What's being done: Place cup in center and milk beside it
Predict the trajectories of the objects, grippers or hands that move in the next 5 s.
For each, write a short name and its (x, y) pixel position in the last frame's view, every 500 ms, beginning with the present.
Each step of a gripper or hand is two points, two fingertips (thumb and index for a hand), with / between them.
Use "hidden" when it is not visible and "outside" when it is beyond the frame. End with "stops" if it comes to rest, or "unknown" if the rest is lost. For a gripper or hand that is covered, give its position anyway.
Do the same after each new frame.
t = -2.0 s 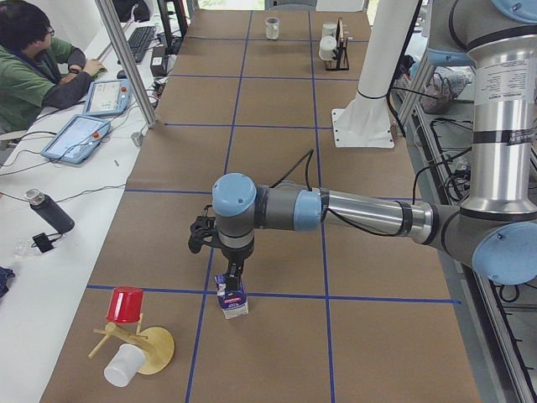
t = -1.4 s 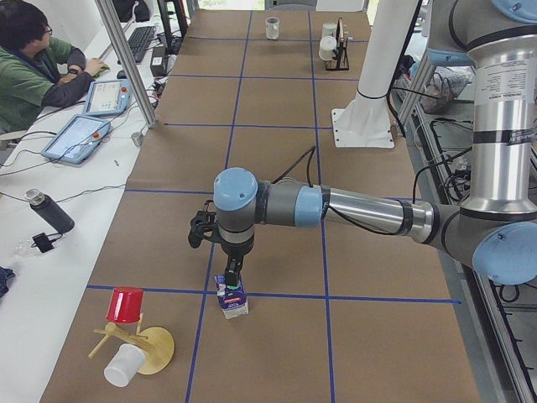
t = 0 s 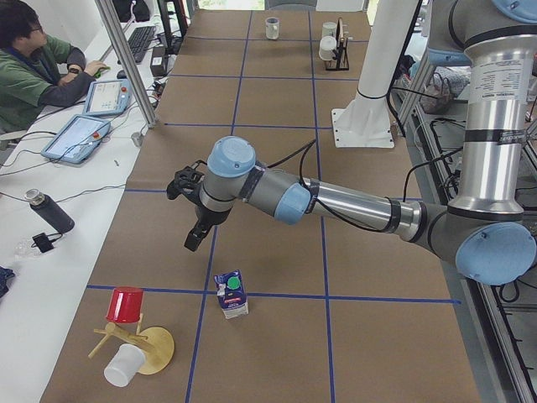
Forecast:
white mug: (272, 29) (272, 29) (272, 29) (272, 29) (272, 29) (269, 27) (265, 26) (258, 30) (251, 43) (254, 69) (261, 92)
robot's right gripper: (267, 6)/outside (266, 20)/(265, 12) (266, 31)/(266, 24) (270, 32)/(271, 27) (272, 32)/(272, 28) (272, 31)/(272, 30) (268, 28)/(268, 28) (257, 28)/(257, 28) (249, 47)/(250, 46) (253, 80)/(254, 79) (256, 97)/(257, 97)

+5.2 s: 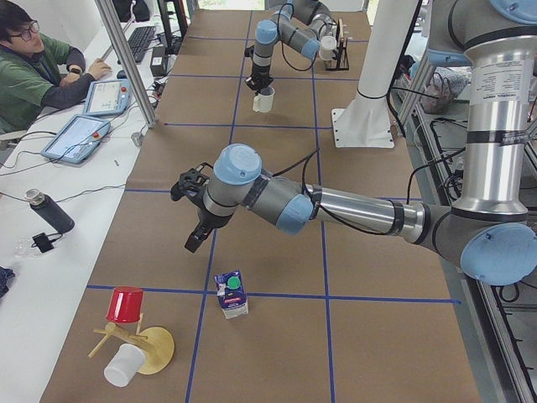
white mug: (263, 100) (267, 109) (269, 117) (265, 119) stops
hand on the left: (64, 78)/(59, 84) (64, 78)/(59, 84) (64, 78)/(59, 84) (64, 78)/(59, 84) (64, 78)/(59, 84) (64, 78)/(59, 84) (64, 78)/(60, 84) (64, 78)/(60, 83) (61, 72)/(59, 73) (58, 66)/(58, 63) (55, 61)/(57, 55)
hand on the right: (101, 61)/(111, 68) (101, 61)/(111, 68) (101, 61)/(111, 68) (101, 61)/(111, 68) (101, 61)/(111, 68) (100, 61)/(110, 68) (99, 60)/(107, 65) (96, 60)/(103, 63) (88, 66)/(93, 71) (79, 72)/(83, 79) (72, 77)/(76, 86)
robot's left gripper: (193, 247)/(213, 224) (193, 247)/(213, 223) (193, 246)/(212, 223) (193, 247)/(212, 223) (193, 249)/(213, 225) (197, 255)/(215, 231) (201, 262)/(217, 236) (212, 274)/(226, 247) (225, 293)/(231, 262) (223, 302)/(224, 271) (221, 297)/(222, 266)
robot's right gripper: (259, 98)/(259, 98) (265, 113)/(266, 112) (263, 115)/(264, 115) (258, 117)/(262, 116) (247, 93)/(264, 89) (237, 61)/(248, 52) (241, 25)/(242, 14) (261, 12)/(260, 5) (268, 12)/(267, 5) stops

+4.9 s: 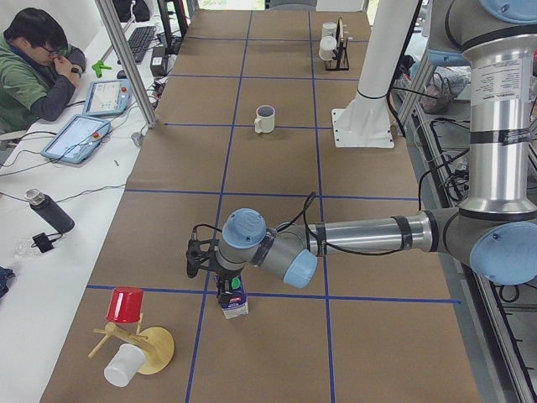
blue and white milk carton: (232, 295) (232, 295) (231, 289) (229, 282) (228, 276) (225, 237) (235, 200) (245, 163) (254, 133) (261, 128) (268, 123)
hand on the left: (55, 61)/(57, 55) (55, 61)/(57, 55) (57, 66)/(57, 64) (59, 73)/(58, 74) (60, 79)/(58, 85) (81, 74)/(89, 72) stops
hand on the right: (72, 77)/(76, 86) (72, 77)/(76, 86) (75, 76)/(79, 83) (78, 75)/(84, 81) (81, 74)/(89, 78) (85, 66)/(93, 68) (87, 66)/(95, 70) (89, 66)/(97, 71) stops
robot's left gripper: (220, 296)/(221, 265) (223, 302)/(224, 272) (224, 301)/(226, 273) (223, 295)/(225, 277) (220, 275)/(222, 259) (215, 232)/(217, 218) (216, 185)/(218, 172) (233, 143)/(234, 133) (252, 124)/(252, 116) (261, 119)/(261, 111) (263, 117)/(263, 108)

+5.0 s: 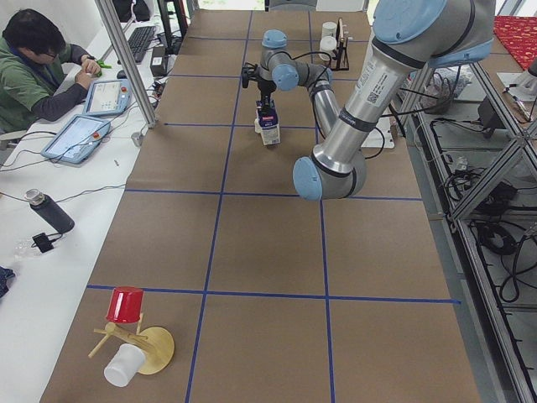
robot's left gripper: (263, 117)/(263, 108) (264, 116)/(264, 101) (260, 114)/(260, 99) (242, 131)/(247, 117) (217, 174)/(228, 157) (215, 233)/(226, 211) (230, 278)/(240, 251) (245, 288)/(253, 258) (247, 281)/(255, 251) (247, 283)/(255, 253) (246, 288)/(254, 258)

